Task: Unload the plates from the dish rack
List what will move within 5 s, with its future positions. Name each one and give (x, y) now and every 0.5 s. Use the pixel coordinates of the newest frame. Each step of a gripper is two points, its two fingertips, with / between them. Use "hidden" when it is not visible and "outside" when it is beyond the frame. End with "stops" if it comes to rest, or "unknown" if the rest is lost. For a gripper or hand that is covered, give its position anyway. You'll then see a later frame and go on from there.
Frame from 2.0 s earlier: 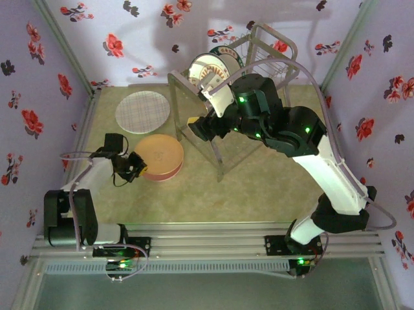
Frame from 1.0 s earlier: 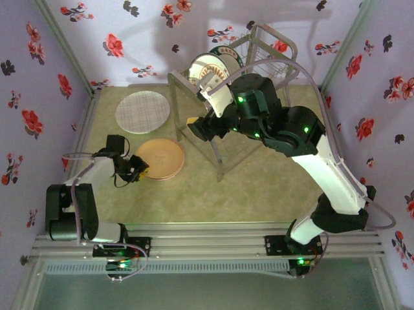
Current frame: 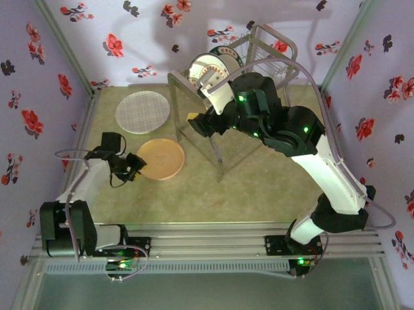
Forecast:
white plate with green rim: (225, 76) (225, 76) (225, 76) (225, 76) (225, 76) (225, 76) (225, 75) (225, 74) (228, 69) (257, 50) (280, 35)
robot's left gripper: (140, 173)/(144, 167) (130, 121)/(138, 112) (154, 71)/(163, 67) (168, 59)/(178, 60) (172, 59)/(183, 60) (169, 57)/(182, 58) (169, 57)/(182, 58) (169, 57)/(182, 58) (169, 57)/(182, 58) (180, 58)/(192, 58) (218, 53)/(229, 51)
robot's right gripper: (192, 115)/(211, 93) (247, 56)/(277, 47) (251, 54)/(273, 51) (241, 68)/(254, 67) (237, 70)/(248, 69) (235, 70)/(242, 69) (236, 68)/(239, 68) (238, 67)/(240, 67) (242, 62)/(244, 62) (269, 49)/(271, 48) (309, 36)/(311, 36)

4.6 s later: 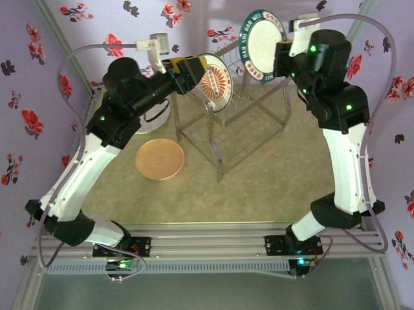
white plate with green rim: (263, 46) (284, 32) (280, 22) (268, 21) (263, 21) (260, 21) (204, 16) (147, 64) (145, 137) (153, 153) (156, 154)
robot's left gripper: (193, 58)/(204, 58) (227, 50)/(237, 48) (236, 49)/(243, 43) (237, 45)/(242, 40) (239, 42)/(240, 41) (236, 40)/(236, 40) (196, 30)/(196, 29) (127, 83)/(127, 82) (137, 158)/(137, 157) (144, 169)/(144, 169) (148, 165)/(148, 164)
robot's right gripper: (282, 44)/(284, 44) (311, 33)/(313, 34) (304, 27)/(305, 27) (292, 26)/(292, 27) (287, 27)/(288, 28) (283, 25)/(289, 34) (272, 36)/(286, 38) (233, 61)/(251, 51) (207, 111)/(221, 92) (200, 126)/(212, 105) (200, 127)/(212, 105)

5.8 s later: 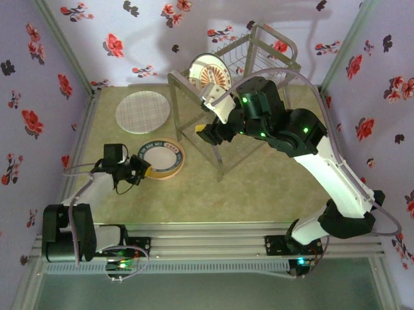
robot's left gripper: (150, 168)/(150, 167) (151, 170)/(152, 165) (149, 170)/(153, 162) (148, 173)/(154, 165) (145, 172)/(152, 164) (129, 120)/(138, 110) (143, 65)/(150, 61) (152, 63)/(159, 62) (151, 61)/(160, 60) stops
robot's right gripper: (199, 127)/(211, 105) (198, 127)/(211, 105) (198, 126)/(211, 104) (198, 126)/(211, 104) (198, 124)/(211, 102) (228, 71)/(256, 55) (225, 63)/(249, 55) (222, 74)/(239, 68) (221, 77)/(232, 73) (221, 77)/(227, 75) (223, 76)/(225, 75)

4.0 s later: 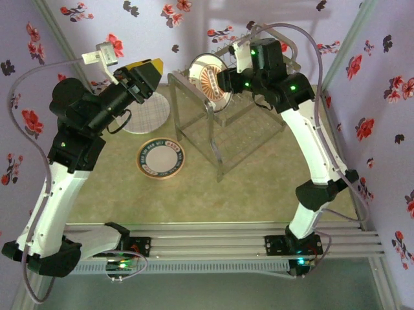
white plate with orange sunburst: (210, 83) (210, 82) (209, 82) (213, 78) (230, 59) (248, 41) (243, 38) (238, 35) (229, 32) (205, 30) (186, 48)
robot's left gripper: (151, 61)/(160, 60) (149, 59)/(158, 58) (149, 59)/(158, 58) (149, 60)/(158, 59) (153, 62)/(162, 59) (194, 62)/(201, 58) (206, 58)/(212, 51) (209, 54)/(211, 52) (210, 51)/(210, 51) (204, 48)/(204, 48) (130, 63)/(130, 63)
robot's right gripper: (220, 77)/(231, 73) (221, 77)/(227, 75) (223, 76)/(225, 75) (220, 73)/(222, 73) (236, 60)/(238, 59) (267, 41)/(269, 41) (262, 34)/(264, 35) (255, 36)/(257, 37) (253, 34)/(255, 36) (252, 37)/(264, 41) (222, 66)/(242, 52)

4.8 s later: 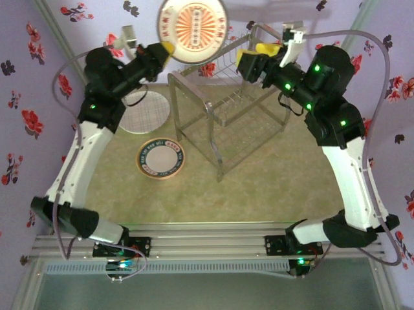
white plate with orange sunburst: (193, 28) (176, 78) (160, 127) (153, 156) (159, 156) stops
robot's left gripper: (172, 46)/(172, 46) (116, 103)/(116, 103) (132, 159)/(132, 159) (142, 168)/(142, 168) (146, 165)/(146, 165) (148, 165)/(148, 165) (148, 164)/(149, 162) (148, 168)/(150, 164) (147, 171)/(149, 167) (144, 172)/(148, 167) (137, 170)/(145, 161)
robot's right gripper: (241, 52)/(258, 47) (208, 86)/(226, 67) (198, 118)/(211, 92) (183, 137)/(193, 111) (182, 138)/(192, 111) (182, 137)/(192, 111) (182, 138)/(192, 111) (182, 138)/(192, 111) (182, 137)/(192, 111) (182, 137)/(192, 111) (183, 132)/(195, 106)

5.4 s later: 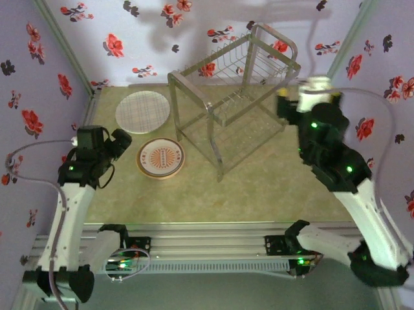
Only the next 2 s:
robot's left gripper: (108, 157)/(124, 138) (88, 175)/(109, 158) (100, 165)/(123, 157) (107, 155)/(129, 149) (109, 147)/(131, 143)
robot's right gripper: (285, 91)/(322, 89) (294, 155)/(320, 162) (283, 150)/(306, 155) (280, 144)/(301, 148) (279, 143)/(301, 147)

